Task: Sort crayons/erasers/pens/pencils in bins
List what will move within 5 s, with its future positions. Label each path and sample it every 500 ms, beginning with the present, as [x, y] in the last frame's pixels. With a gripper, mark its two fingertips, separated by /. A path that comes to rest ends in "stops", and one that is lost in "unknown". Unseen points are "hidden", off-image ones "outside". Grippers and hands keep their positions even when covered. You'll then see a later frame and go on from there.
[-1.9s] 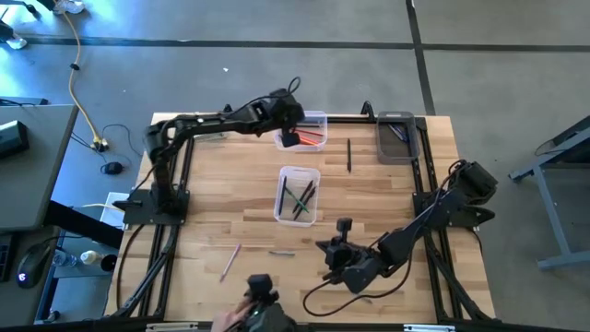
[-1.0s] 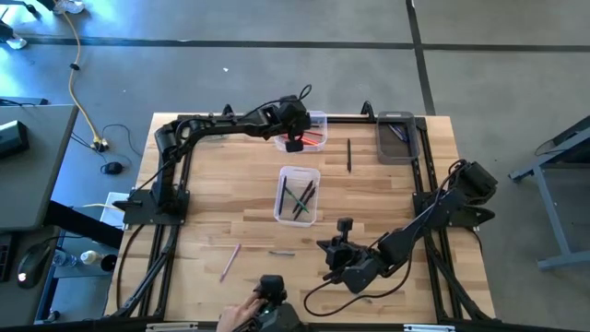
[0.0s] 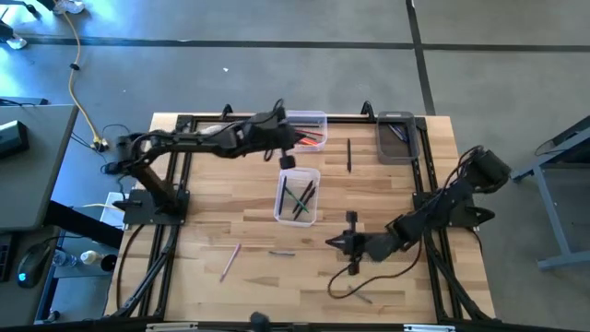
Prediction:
robot's left gripper: [305, 135]/[305, 135] [283, 173]/[283, 173] [273, 191]/[273, 191] stops
robot's right gripper: [325, 242]/[325, 242] [335, 238]/[335, 238] [353, 267]/[354, 266] [365, 298]/[368, 288] [366, 301]/[369, 293] [369, 290]/[369, 289] [357, 278]/[357, 278] [358, 214]/[358, 213] [387, 152]/[388, 151] [395, 137]/[395, 137] [394, 140]/[395, 140]

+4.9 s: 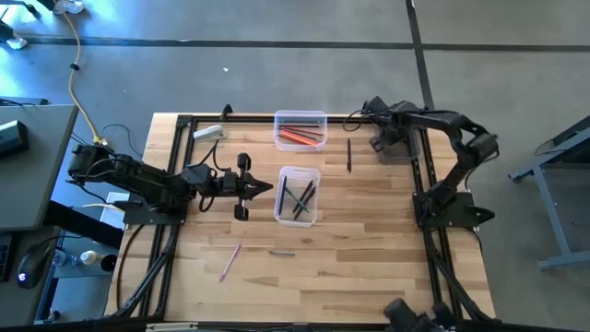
robot's left gripper: [273, 187]/[273, 187] [273, 187]/[273, 187] [273, 188]/[273, 188] [274, 193]/[274, 193] [274, 200]/[274, 200] [272, 211]/[272, 211] [257, 231]/[257, 232] [237, 253]/[239, 259] [227, 259]/[232, 266] [226, 257]/[228, 261] [225, 255]/[226, 256]
robot's right gripper: [394, 140]/[394, 139] [391, 142]/[391, 141] [386, 142]/[390, 139] [374, 128]/[374, 128] [358, 158]/[358, 158] [350, 171]/[350, 171] [343, 191]/[343, 191] [337, 202]/[337, 202] stops

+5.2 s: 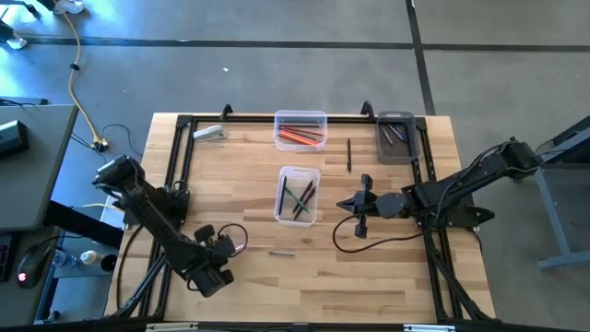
pink pen: [230, 258] [249, 237] [283, 205] [301, 196] [300, 197] [296, 197] [290, 196] stops
robot's left gripper: [228, 254]/[228, 254] [242, 239]/[243, 240] [284, 208]/[284, 209] [302, 193]/[302, 193] [301, 191]/[302, 193] [303, 192]/[305, 195] [270, 206]/[270, 206] [267, 220]/[267, 220] [279, 219]/[279, 219] [278, 222]/[278, 222] [269, 235]/[269, 235]
robot's right gripper: [336, 205]/[336, 205] [337, 205]/[337, 205] [337, 205]/[337, 205] [337, 205]/[337, 205] [338, 205]/[338, 205] [338, 205]/[338, 205] [342, 206]/[342, 206] [339, 206]/[339, 206] [339, 206]/[339, 206] [339, 209]/[339, 209] [341, 225]/[341, 225]

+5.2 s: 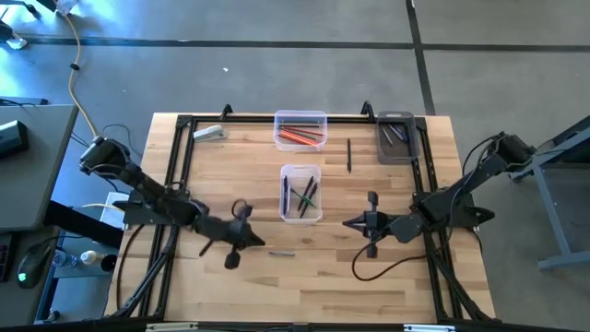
gray crayon: [282, 253] [282, 253] [283, 253] [283, 254] [286, 256] [288, 257] [291, 257] [293, 258] [295, 258] [316, 255] hidden
robot's left gripper: [265, 245]/[265, 245] [270, 252]/[269, 258] [271, 250]/[271, 254] [272, 255]/[272, 255] [274, 256]/[274, 256] [278, 257]/[278, 257] [281, 258]/[281, 258] [282, 257]/[282, 260] [279, 249]/[278, 257] [271, 228]/[270, 229] [268, 224]/[268, 224]
robot's right gripper: [343, 224]/[343, 224] [343, 224]/[343, 224] [336, 238]/[336, 238] [321, 257]/[321, 250] [303, 268]/[303, 254] [297, 259]/[298, 252] [299, 258]/[299, 256] [299, 258]/[299, 257] [302, 260]/[302, 259] [319, 252]/[319, 251] [356, 193]/[356, 192]

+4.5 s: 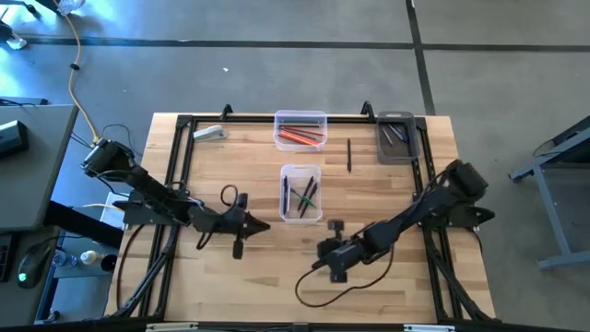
gray crayon: [316, 255] hidden hidden hidden hidden hidden hidden hidden [395, 133] stops
robot's right gripper: [319, 252]/[319, 251] [356, 193]/[356, 192] [386, 147]/[387, 146] [395, 134]/[396, 134] [390, 137]/[391, 136] [391, 141]/[393, 140] [393, 135]/[399, 132] [370, 137]/[371, 137] [352, 151]/[357, 149] [347, 157]/[352, 154] [348, 156]/[349, 156]

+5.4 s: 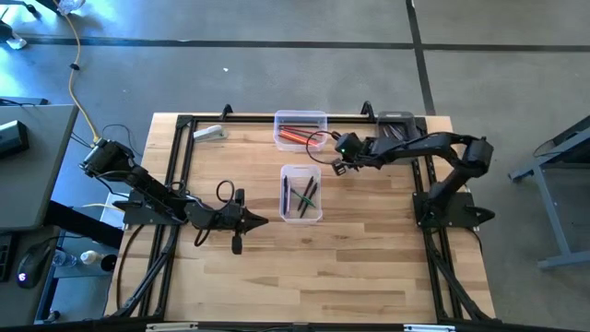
black pen: [349, 155] [338, 145] [329, 136] hidden hidden hidden hidden [305, 179] hidden [300, 192] [300, 193]
robot's right gripper: [347, 157]/[348, 156] [346, 149]/[347, 148] [327, 136]/[328, 134] [302, 132]/[303, 130] [303, 132]/[303, 130] [303, 137]/[303, 135] [307, 151]/[307, 149] [310, 175]/[310, 173] [300, 194]/[301, 192] [300, 189]/[301, 188] [300, 184]/[301, 183]

